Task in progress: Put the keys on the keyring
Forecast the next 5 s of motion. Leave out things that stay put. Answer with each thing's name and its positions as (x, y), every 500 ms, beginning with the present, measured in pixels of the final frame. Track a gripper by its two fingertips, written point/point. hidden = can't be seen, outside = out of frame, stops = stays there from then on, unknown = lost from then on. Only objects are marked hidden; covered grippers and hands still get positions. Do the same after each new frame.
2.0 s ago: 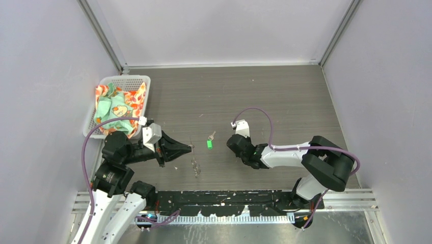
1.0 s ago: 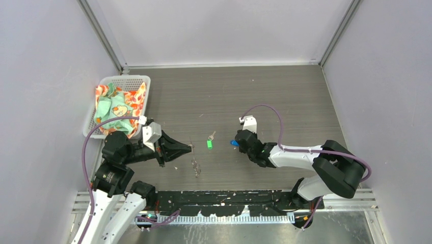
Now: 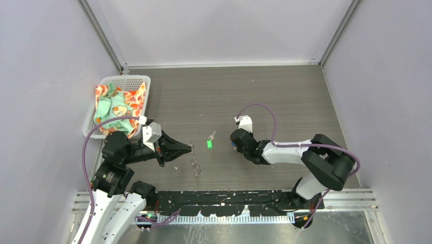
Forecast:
key with blue tag: (235, 144) (236, 144) (236, 144) (236, 144) hidden hidden (236, 144) (236, 144) (236, 144) (231, 151) (222, 154)
robot's right gripper: (240, 142)/(243, 141) (241, 140)/(241, 140) (237, 141)/(255, 139) (241, 139)/(257, 140) (242, 138)/(249, 139) (241, 141)/(248, 142) (242, 140)/(247, 141) (244, 141)/(246, 141) (247, 142)/(247, 142) (235, 142)/(235, 142) (219, 148)/(219, 148)

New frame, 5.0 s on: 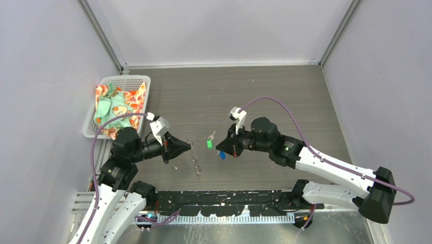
key with blue tag: (221, 154) (220, 151) (223, 156) (226, 162) (226, 161) (226, 160) (225, 160) (225, 159) hidden hidden hidden
robot's right gripper: (217, 147)/(217, 147) (213, 144)/(213, 144) (228, 149)/(228, 149) (225, 151)/(225, 151) (218, 150)/(227, 144) (223, 156)/(230, 151) (224, 154)/(229, 151) (226, 153)/(226, 152) (223, 150)/(223, 150) (210, 155)/(210, 155) (197, 150)/(197, 150)

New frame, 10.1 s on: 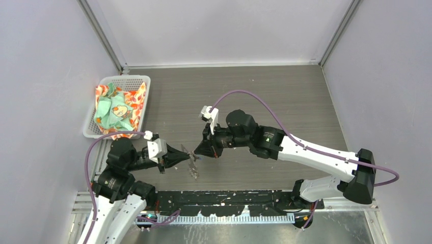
key with blue tag: (197, 158) (196, 159) (196, 160) (199, 157) (199, 155) (198, 154) (198, 153) (198, 153) (200, 153) (207, 155) (207, 156)
metal keyring holder: (192, 164) (196, 168) (196, 168) (198, 164) (198, 163) (197, 162) (195, 163) (196, 163) (198, 163) (201, 166) (202, 166)
robot's left gripper: (190, 155)/(190, 155) (190, 156)/(190, 157) (191, 155)/(191, 156) (193, 151)/(193, 152) (192, 146)/(192, 147) (192, 146)/(192, 147) (192, 146)/(192, 147) (192, 146)/(192, 146) (193, 142)/(194, 151) (197, 141)/(196, 152) (198, 145)/(197, 152)
robot's right gripper: (196, 150)/(196, 150) (196, 154)/(197, 152) (201, 151)/(208, 136) (200, 151)/(203, 135) (197, 150)/(197, 140) (194, 146)/(194, 140) (194, 146)/(194, 143) (193, 146)/(193, 143) (199, 145)/(199, 145) (202, 150)/(202, 150) (201, 149)/(201, 149)

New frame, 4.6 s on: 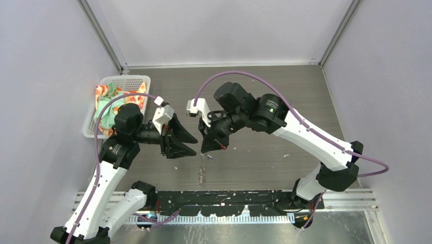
metal keyring holder: (202, 166) (202, 166) (202, 165) (204, 163) (206, 158) stops
robot's left gripper: (197, 142)/(196, 152) (198, 146)/(197, 153) (198, 150)/(198, 151) (199, 150)/(199, 150) (200, 143)/(200, 144) stops
robot's right gripper: (202, 150)/(202, 150) (200, 148)/(200, 148) (199, 148)/(199, 148) (200, 148)/(202, 138) (208, 141)/(210, 132) (204, 141)/(204, 139) (205, 144)/(205, 144) (205, 148)/(206, 146) (208, 145)/(210, 132) (202, 141)/(202, 135) (202, 146)/(202, 139)

